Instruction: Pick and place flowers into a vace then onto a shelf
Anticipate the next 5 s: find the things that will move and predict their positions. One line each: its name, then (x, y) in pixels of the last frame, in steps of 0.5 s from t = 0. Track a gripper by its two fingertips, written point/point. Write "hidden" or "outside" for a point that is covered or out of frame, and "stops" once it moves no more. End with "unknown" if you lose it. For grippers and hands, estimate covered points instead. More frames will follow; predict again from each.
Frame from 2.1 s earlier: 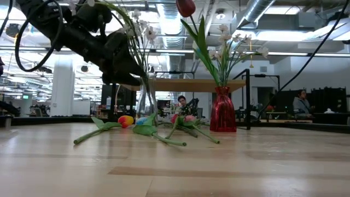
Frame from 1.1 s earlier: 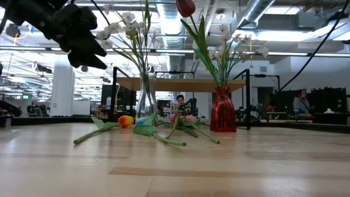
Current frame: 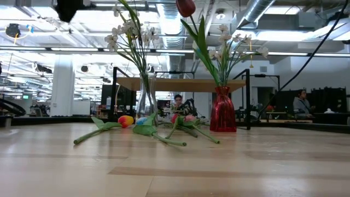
blue tulip: (152, 131) (152, 131) (152, 131) (152, 131) (152, 131) (152, 131) (152, 131) (152, 131) (144, 131) (135, 132) hidden
robot's left gripper: (98, 6)/outside outside outside outside outside outside outside outside outside outside outside
robot's right gripper: outside outside outside (160, 25)/(172, 31) (137, 79)/(149, 83) (145, 101)/(158, 103) (141, 115)/(165, 118) (159, 119)/(185, 120) (164, 159)/(190, 158) (177, 158)/(178, 158) (139, 37)/(140, 38)

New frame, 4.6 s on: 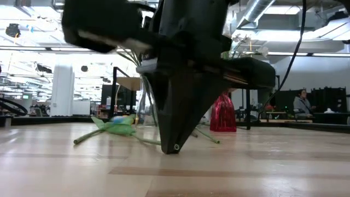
blue tulip: (133, 132) hidden hidden hidden hidden hidden hidden hidden hidden hidden (146, 6)
orange-yellow tulip: (106, 127) (102, 127) (98, 128) stops
robot's right gripper: (178, 152)/(179, 152) outside outside outside outside outside outside outside outside outside outside

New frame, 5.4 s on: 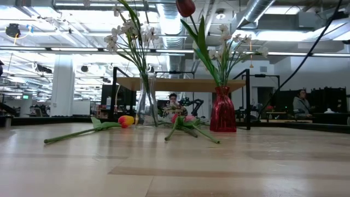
blue tulip: (146, 11) (144, 12) (143, 13) (148, 17) (151, 19) (151, 19) (154, 16) (155, 13) (150, 15) (154, 16) (161, 15)

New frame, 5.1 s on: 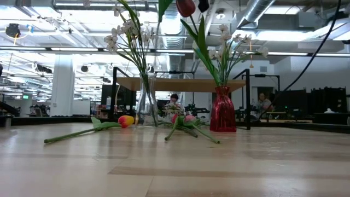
blue tulip: (162, 15) (161, 21) (161, 26) (160, 28) (158, 33) (156, 47) (154, 60) (153, 66) stops
robot's right gripper: outside (165, 2)/(165, 2) (165, 10)/(165, 10) (161, 4)/(165, 10) (158, 4)/(164, 14) (162, 11)/(167, 20) outside outside outside outside outside

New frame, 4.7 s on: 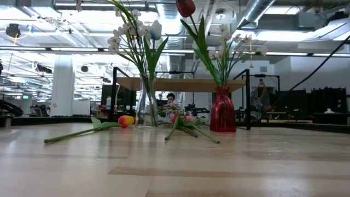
orange-yellow tulip: (97, 128) (97, 128) (97, 128) (97, 128) (97, 128) (97, 128) (97, 128) (97, 128) (97, 128) (95, 129) (90, 128)
robot's left gripper: outside outside outside outside (48, 33)/(70, 22) (62, 72)/(82, 70) (67, 116)/(88, 109) (69, 135)/(91, 130) (51, 143)/(74, 141) (59, 144)/(61, 144) (38, 144)/(38, 144)

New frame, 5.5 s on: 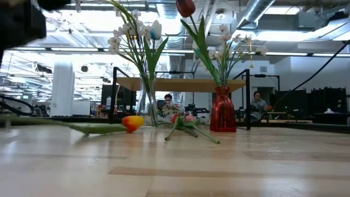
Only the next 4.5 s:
orange-yellow tulip: (83, 126) (101, 89) (134, 26) hidden hidden hidden hidden hidden hidden hidden

